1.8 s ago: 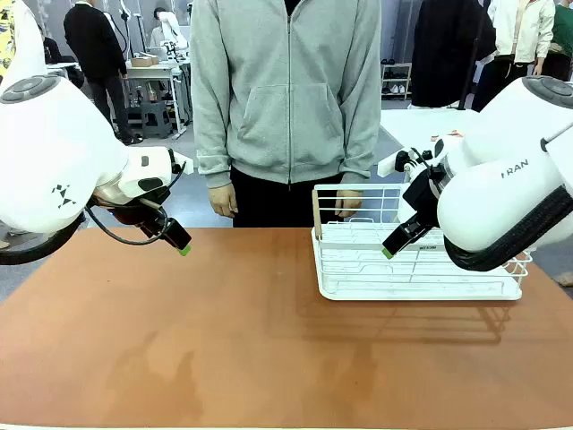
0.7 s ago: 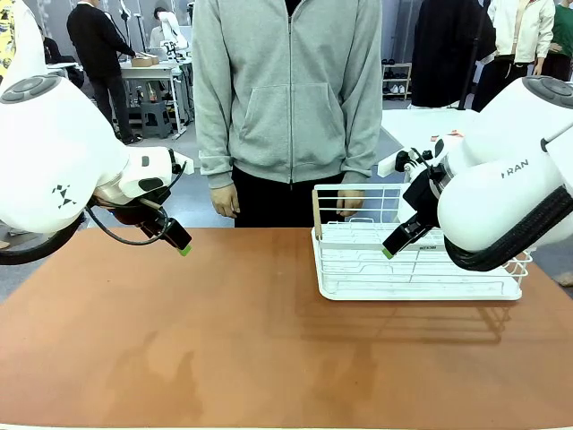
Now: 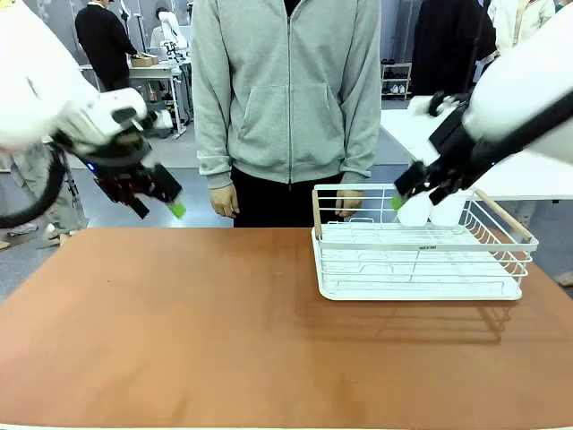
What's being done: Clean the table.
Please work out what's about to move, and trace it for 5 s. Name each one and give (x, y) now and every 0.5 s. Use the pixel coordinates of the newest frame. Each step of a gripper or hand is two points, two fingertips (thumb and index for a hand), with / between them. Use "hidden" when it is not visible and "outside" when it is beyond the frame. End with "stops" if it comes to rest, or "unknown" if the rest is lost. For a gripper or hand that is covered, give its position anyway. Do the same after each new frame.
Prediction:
pink lint roller: hidden (457, 136) (457, 136) (457, 136) (457, 136) (457, 136) (457, 136) (457, 136) (462, 123) (446, 112) (395, 116)
hand on the left: (238, 211)/(234, 217) (238, 211)/(234, 217) (240, 211)/(235, 216) (242, 211)/(237, 216) (242, 211)/(238, 217) (250, 214)/(245, 221) (275, 221)/(269, 227) (304, 219)/(298, 224) (327, 210)/(319, 217) (337, 194)/(329, 203) (330, 167)/(327, 173)
hand on the right: (337, 212)/(342, 217) (337, 212)/(342, 217) (337, 212)/(341, 216) (337, 210)/(342, 215) (338, 209)/(343, 214) (362, 192)/(368, 198) (407, 149)/(416, 154) (437, 132)/(443, 137) (447, 121)/(450, 127) (434, 107)/(436, 116) (392, 107)/(391, 123)
robot's left gripper: (185, 218)/(152, 216) (122, 142)/(104, 175) (25, 109)/(29, 161) outside outside stops
robot's right gripper: (431, 203)/(395, 207) (463, 172)/(441, 136) (549, 159)/(551, 99) outside outside stops

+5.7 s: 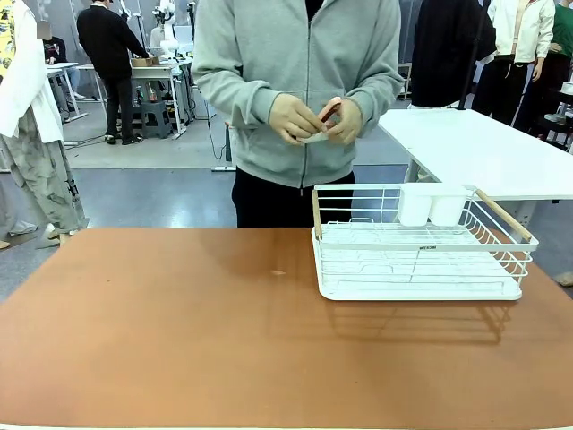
pink lint roller: (324, 123) (385, 133) (446, 143) (495, 151) (498, 149) (494, 149) (489, 150) stops
hand on the left: (321, 128)/(324, 131) (296, 162)/(294, 169) (272, 195)/(263, 206) (253, 221)/(241, 234) (257, 216)/(250, 224) (259, 216)/(255, 223) (262, 217)/(259, 223) (263, 217)/(259, 223) (258, 218)/(255, 226) (253, 220)/(250, 227) (253, 220)/(250, 227)
hand on the right: (333, 107)/(328, 133) (391, 119)/(385, 142) (449, 130)/(442, 151) (496, 139)/(489, 158) (503, 137)/(492, 158) (500, 136)/(490, 157) (494, 136)/(484, 158) (493, 137)/(482, 158) stops
robot's right gripper: outside outside outside outside outside outside outside/(561, 96) (548, 152)/(535, 99) (533, 159)/(520, 108) (528, 163)/(514, 113) (526, 164)/(512, 115)

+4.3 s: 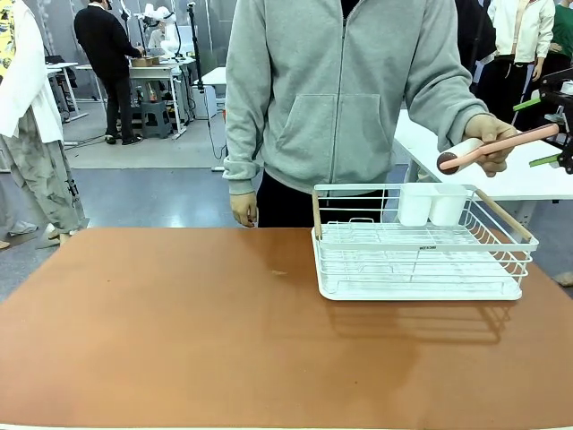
hand on the left: (253, 219)/(251, 227) (253, 220)/(250, 227) (253, 220)/(250, 228) (254, 220)/(250, 228) (254, 220)/(250, 228) (253, 220)/(249, 227) (244, 220)/(240, 227) (230, 220)/(227, 226) (204, 217)/(201, 224) (233, 215)/(230, 222) (272, 209)/(267, 225)
hand on the right: (490, 139)/(481, 159) (490, 138)/(481, 159) (490, 138)/(481, 159) (492, 138)/(483, 159) (493, 138)/(484, 159) (492, 138)/(483, 158) (481, 138)/(471, 155) (444, 147)/(438, 160) (338, 189)/(345, 195) (383, 193)/(393, 200) (438, 190)/(452, 201)
robot's right gripper: (530, 161)/(517, 111) (527, 164)/(513, 115) (525, 163)/(511, 114) (517, 158)/(507, 123) (511, 148)/(507, 136) stops

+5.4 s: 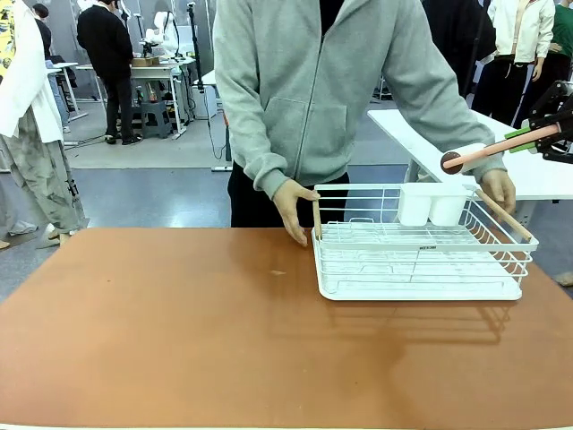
pink lint roller: (488, 153) (488, 153) (488, 153) (488, 153) (489, 154) (479, 161) (468, 169) (465, 176) (452, 190) (428, 212) (415, 227)
white wire dish rack: (421, 244) (410, 232) (384, 215) (294, 178) (263, 154) (267, 150) (269, 147) (252, 134) (252, 131) (257, 132) (260, 134)
hand on the left: (319, 196)/(305, 245) (316, 189)/(300, 239) (298, 178)/(282, 226) (218, 151)/(208, 182) (197, 122)/(185, 153) (199, 118)/(187, 152) (198, 119)/(187, 153) (182, 109)/(176, 142) (186, 106)/(179, 139) (194, 105)/(184, 140) (196, 106)/(186, 141)
hand on the right: (493, 193)/(507, 216) (477, 188)/(489, 215) (450, 176)/(460, 210) (377, 144)/(385, 183) (349, 117)/(356, 161) (349, 113)/(358, 155) (346, 110)/(356, 149) (322, 98)/(332, 134) (319, 97)/(328, 132) (326, 99)/(334, 134) (329, 100)/(337, 135)
robot's right gripper: (511, 149)/(508, 138) (511, 149)/(508, 138) (511, 149)/(508, 138) (511, 149)/(508, 138) (511, 149)/(508, 139) (517, 142)/(509, 134) (486, 159)/(480, 152) (486, 162)/(480, 156) (479, 172)/(473, 166) (444, 200)/(438, 196) (432, 215)/(426, 211)

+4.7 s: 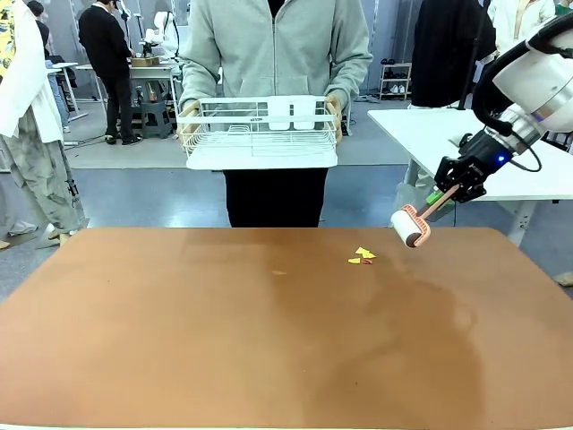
pink lint roller: (418, 220) (413, 232) (408, 238) (397, 240) (367, 241) (342, 243) (310, 244) (301, 244) (318, 218) (376, 197) (458, 201)
yellow and red paper scraps: (363, 256) (363, 256) (363, 256) (363, 256) (357, 257) (326, 243) hidden (295, 245) (314, 219) (373, 201) (456, 206)
robot's right gripper: (436, 207)/(431, 202) (429, 220)/(424, 216) (425, 227)/(419, 223) (413, 229)/(407, 225) (385, 231)/(379, 227) (359, 234)/(354, 229) (328, 236)/(322, 231) (314, 236)/(309, 231) (334, 213)/(328, 208) (397, 184)/(390, 180) (485, 184)/(476, 182)

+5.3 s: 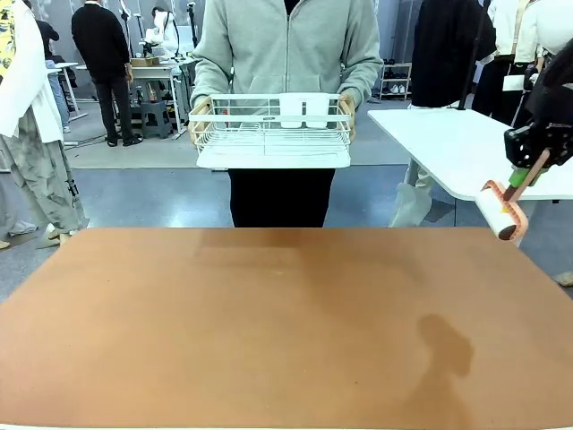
pink lint roller: (508, 203) (507, 204) (507, 204) (507, 204) (507, 204) (507, 204) (507, 204) (507, 204) (507, 204) (502, 205) (494, 206)
white wire dish rack: (272, 131) (279, 133) (285, 134) (281, 153) (277, 204) (276, 229) (276, 245) stops
hand on the left: (207, 104)/(197, 137) (215, 106)/(205, 139) (219, 107)/(209, 140) (216, 122)/(205, 158) (199, 167)/(190, 204) (191, 195)/(183, 226) (201, 209)/(195, 229) (229, 208)/(226, 216) (239, 210)/(235, 216) (238, 212)/(234, 218) (235, 215)/(231, 221)
hand on the right: (342, 98)/(350, 133) (350, 99)/(358, 134) (355, 101)/(364, 136) (355, 117)/(363, 155) (356, 159)/(366, 197) (360, 184)/(371, 216) (366, 202)/(374, 224) (370, 211)/(375, 222) (367, 215)/(373, 224) (356, 213)/(361, 221) (344, 212)/(348, 219)
robot's right gripper: (525, 183)/(514, 183) (525, 184)/(514, 184) (525, 184)/(514, 184) (525, 184)/(514, 184) (525, 184)/(514, 184) (525, 184)/(514, 184) (525, 184)/(514, 184) (525, 184)/(514, 184) (525, 184)/(514, 184) (522, 186)/(510, 185) (505, 189)/(495, 183)

